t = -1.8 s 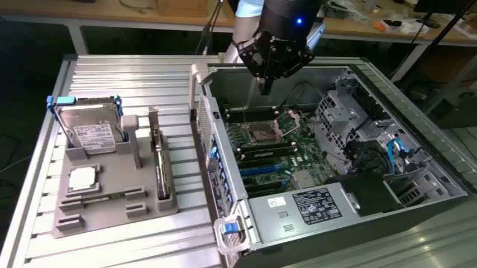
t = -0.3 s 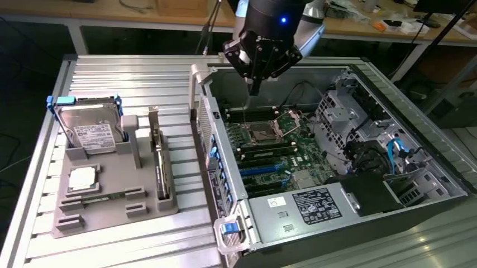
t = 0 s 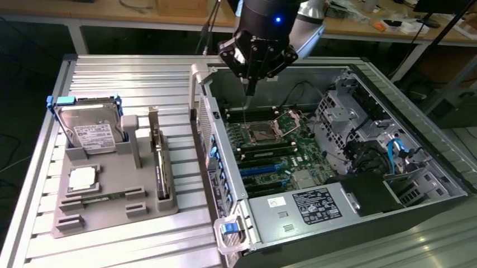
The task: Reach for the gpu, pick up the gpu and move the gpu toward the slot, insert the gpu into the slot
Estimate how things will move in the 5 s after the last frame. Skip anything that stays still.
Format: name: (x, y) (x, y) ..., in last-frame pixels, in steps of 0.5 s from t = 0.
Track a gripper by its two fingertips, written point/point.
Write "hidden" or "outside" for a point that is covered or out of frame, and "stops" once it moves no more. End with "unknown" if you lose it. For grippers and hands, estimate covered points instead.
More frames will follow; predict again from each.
gripper: (248, 92)/(248, 92) (239, 92)/(239, 92) (224, 93)/(224, 93) (212, 93)/(211, 93) (200, 94)/(199, 94) (189, 94)/(189, 94) (178, 94)/(178, 94) (166, 95)/(166, 95) (154, 95)/(154, 95) (150, 96)/(150, 96) (153, 96)/(148, 96)

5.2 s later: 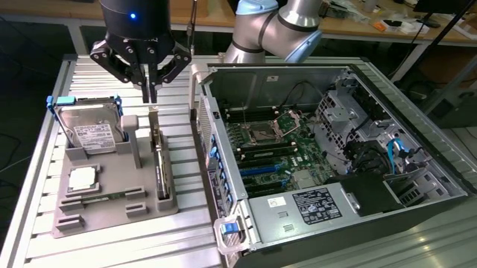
gripper: (153, 97)/(148, 97) (153, 100)/(148, 100) (156, 103)/(146, 103) (165, 115)/(137, 115) (167, 118)/(137, 119) (170, 122)/(141, 123) (171, 125)/(143, 127) (172, 128)/(144, 131) (172, 131)/(145, 135) (173, 135)/(146, 139) (170, 139)/(143, 143)

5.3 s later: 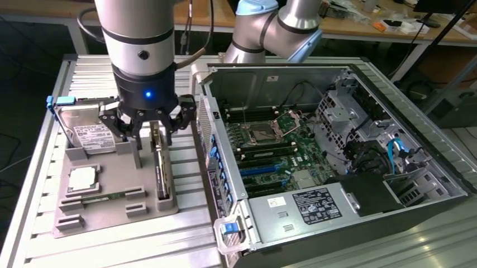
gripper: (167, 141)/(141, 145) (167, 147)/(140, 151) (167, 152)/(141, 156) (168, 155)/(142, 159) (171, 158)/(146, 162) (171, 160)/(146, 165) (171, 163)/(146, 167) (171, 163)/(146, 168) (170, 163)/(146, 168) (166, 165)/(151, 167) (163, 165)/(154, 167)

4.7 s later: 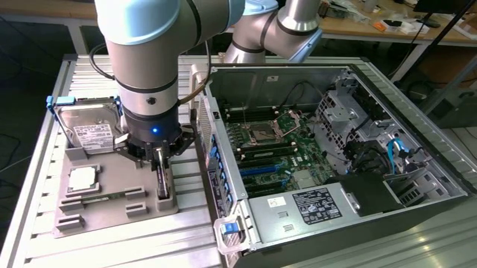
graphics card: (160, 162) (160, 162) (160, 162) (159, 157) (158, 152) (157, 145) (156, 136) (155, 127) (154, 118) (153, 111) (152, 105)
gripper: (164, 165)/(154, 167) (163, 165)/(154, 167) (163, 164)/(154, 166) (163, 157)/(153, 159) (162, 149)/(152, 151) (161, 141)/(150, 143) (161, 133)/(149, 134) (160, 124)/(148, 125) (159, 114)/(147, 115) (158, 106)/(146, 108) (158, 101)/(145, 102)

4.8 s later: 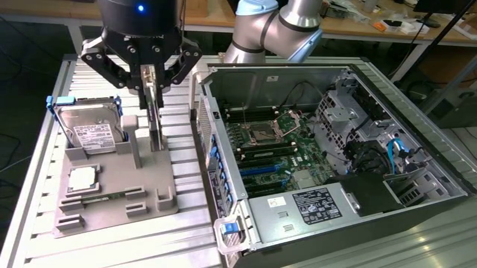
graphics card: (152, 106) (152, 102) (153, 99) (158, 99) (165, 100) (171, 100) (175, 100) (183, 101) (192, 102) (201, 102) (211, 101)
gripper: (158, 103)/(145, 104) (157, 98)/(145, 99) (158, 93)/(145, 94) (163, 91)/(151, 92) (170, 91)/(157, 91) (176, 90)/(164, 91) (180, 90)/(167, 91) (186, 93)/(174, 94) (196, 93)/(184, 94) (204, 93)/(192, 94) (214, 93)/(203, 94)

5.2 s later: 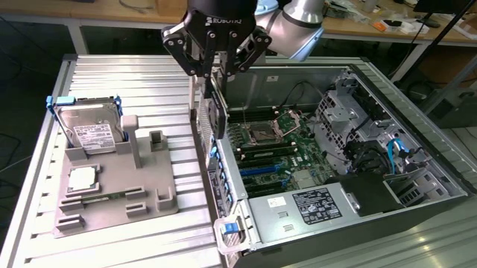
graphics card: (215, 101) (228, 101) (242, 100) (256, 99) (269, 98) (282, 96) (294, 95) (303, 94) (312, 92) (317, 92) (317, 92)
gripper: (219, 92)/(208, 93) (232, 92)/(221, 93) (248, 92)/(237, 93) (261, 92)/(251, 93) (275, 91)/(265, 92) (290, 89)/(281, 89) (303, 88)/(294, 89) (315, 87)/(307, 88) (326, 87)/(317, 88) stops

